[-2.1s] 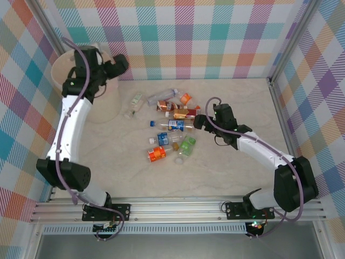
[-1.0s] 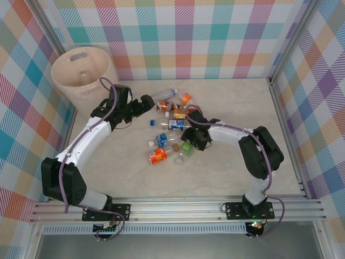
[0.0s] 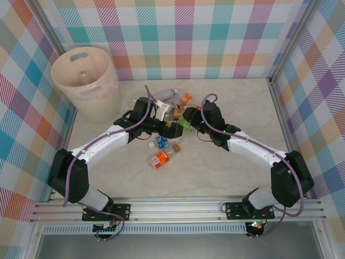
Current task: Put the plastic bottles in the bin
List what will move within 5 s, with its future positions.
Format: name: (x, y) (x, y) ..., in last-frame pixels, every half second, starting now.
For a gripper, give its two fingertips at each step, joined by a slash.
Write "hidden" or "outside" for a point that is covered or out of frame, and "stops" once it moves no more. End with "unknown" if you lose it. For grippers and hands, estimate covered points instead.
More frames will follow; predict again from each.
green-label bottle: (182, 125) (180, 121) (178, 117) (161, 101) (125, 67) (105, 73) (86, 78) (84, 82) hidden (84, 82) (84, 82)
robot's left gripper: (172, 126)/(184, 131) (177, 125)/(186, 130) (178, 122)/(186, 125) (157, 110)/(167, 111) (117, 76)/(130, 75) (80, 61)/(93, 59) (67, 68)/(82, 66) (67, 68)/(87, 63) (104, 71)/(124, 67) (142, 122)/(161, 127) (153, 143)/(166, 157)
robot's right gripper: (185, 113)/(192, 118) (180, 109)/(186, 115) (184, 103)/(192, 112) (201, 98)/(213, 108) (200, 102)/(214, 110) (195, 102)/(209, 106) (196, 102)/(210, 106) (197, 103)/(210, 107) (197, 104)/(211, 109) (198, 106)/(214, 111) (199, 107)/(215, 110)

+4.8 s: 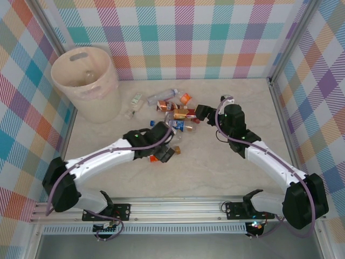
orange-label bottle with gold cap: (163, 154) (163, 154) (165, 157) (163, 141) (144, 101) (110, 73) (84, 48) (91, 73) (95, 80) stops
robot's left gripper: (153, 138)/(168, 151) (154, 147)/(164, 160) (160, 152)/(167, 164) (162, 149)/(169, 157) (134, 104)/(145, 103) (103, 76)/(113, 71) (75, 53)/(86, 47) (84, 64)/(95, 60) (88, 63)/(105, 56) (113, 68)/(132, 64) (157, 103)/(173, 114)
robot's right gripper: (199, 107)/(214, 111) (199, 107)/(215, 110) (199, 107)/(216, 110) (200, 106)/(216, 110) (188, 110)/(201, 110) (184, 109)/(196, 110) (184, 108)/(196, 110) (184, 108)/(196, 111) (184, 109)/(196, 111) (189, 107)/(203, 112) (195, 109)/(209, 115)

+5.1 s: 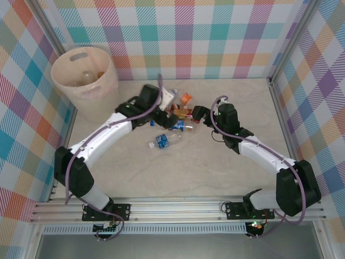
blue-label water bottle with white cap: (166, 140) (166, 140) (166, 140) (165, 136) (158, 122) (139, 103) (113, 79) (61, 47) (58, 54) (86, 71) (87, 74)
robot's left gripper: (158, 106)/(174, 118) (161, 128)/(172, 143) (162, 133)/(170, 146) (161, 135)/(168, 145) (155, 119)/(164, 124) (138, 102)/(148, 103) (111, 80)/(122, 76) (63, 56)/(75, 49) (46, 54)/(60, 47) (50, 61)/(70, 52) (75, 61)/(95, 52)
robot's right gripper: (195, 109)/(209, 115) (198, 111)/(215, 113) (198, 114)/(216, 114) (199, 115)/(216, 113) (193, 118)/(210, 113) (180, 125)/(195, 123) (178, 121)/(192, 129) (181, 122)/(194, 131) (183, 121)/(196, 131) (185, 121)/(197, 133) (180, 123)/(186, 139)

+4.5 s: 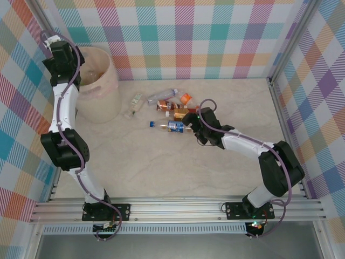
Pepsi bottle with blue cap: (172, 126) (173, 125) (173, 124) (176, 126) (178, 117) (175, 113) (171, 110) (167, 107) (162, 109) (140, 87) (102, 52)
robot's left gripper: (51, 61)/(71, 52) (77, 61)/(97, 53) (117, 79)/(136, 73) (132, 100)/(150, 97) (150, 107)/(166, 114) (163, 100)/(174, 112) (169, 102)/(180, 114) (172, 102)/(179, 111) (163, 109)/(169, 113) (143, 87)/(151, 90) (102, 58)/(113, 56)
robot's right gripper: (185, 121)/(197, 133) (180, 123)/(186, 140) (183, 120)/(186, 136) (186, 122)/(188, 133) (190, 112)/(198, 119) (181, 101)/(191, 100) (177, 98)/(186, 98) (176, 96)/(186, 96) (178, 94)/(191, 92) (202, 106)/(219, 107) (207, 120)/(224, 121)

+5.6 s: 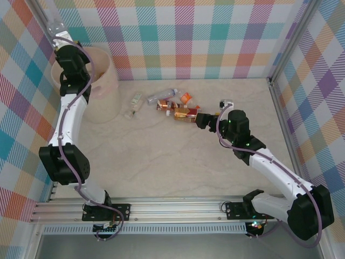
Pepsi bottle with blue cap: (67, 44) hidden hidden hidden hidden (84, 80) stops
red and gold label bottle: (185, 115) (185, 115) (185, 115) (185, 115) (185, 115) (184, 117) (183, 119) (182, 118) (178, 112) (172, 110) (167, 110)
clear bottle with lilac label: (162, 96) (162, 96) (162, 96) (162, 96) (162, 96) (162, 96) (162, 96) (161, 93) stops
robot's left gripper: (61, 48)/(72, 44) (61, 71)/(72, 65) (51, 76)/(69, 63) (72, 70)/(89, 56) (106, 90)/(116, 76) (107, 105)/(118, 92) (111, 109)/(121, 95) (124, 110)/(135, 99) (147, 109)/(160, 101) (157, 109)/(171, 101) (165, 105)/(173, 99)
robot's right gripper: (198, 114)/(214, 114) (196, 112)/(212, 113) (195, 113)/(211, 114) (185, 111)/(202, 112) (181, 115)/(194, 105) (184, 120)/(194, 108) (186, 130)/(194, 121) (186, 127)/(193, 120) (179, 123)/(187, 118) (168, 121)/(175, 117) (164, 119)/(171, 115)

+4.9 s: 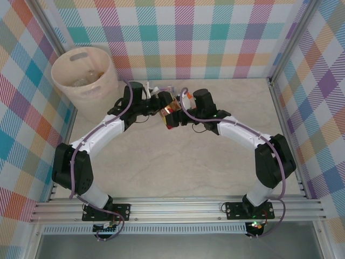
red and gold label bottle: (167, 110) (166, 110) (156, 101) (137, 78) (99, 64) hidden (85, 70) stops
robot's left gripper: (165, 105)/(173, 99) (162, 106)/(170, 100) (151, 96)/(159, 90) (127, 68)/(138, 63) (82, 50)/(97, 44) (68, 51)/(83, 48) (55, 59)/(75, 56) (61, 64)/(84, 58) (82, 59)/(102, 51) (121, 78)/(133, 70) (123, 99)/(136, 91)
robot's right gripper: (164, 119)/(171, 116) (163, 122)/(174, 114) (173, 117)/(187, 107) (179, 109)/(195, 101) (181, 108)/(198, 101) (182, 110)/(199, 104) (184, 111)/(201, 106) (188, 109)/(207, 107) (193, 106)/(210, 107) (191, 103)/(207, 102) (192, 106)/(202, 103)

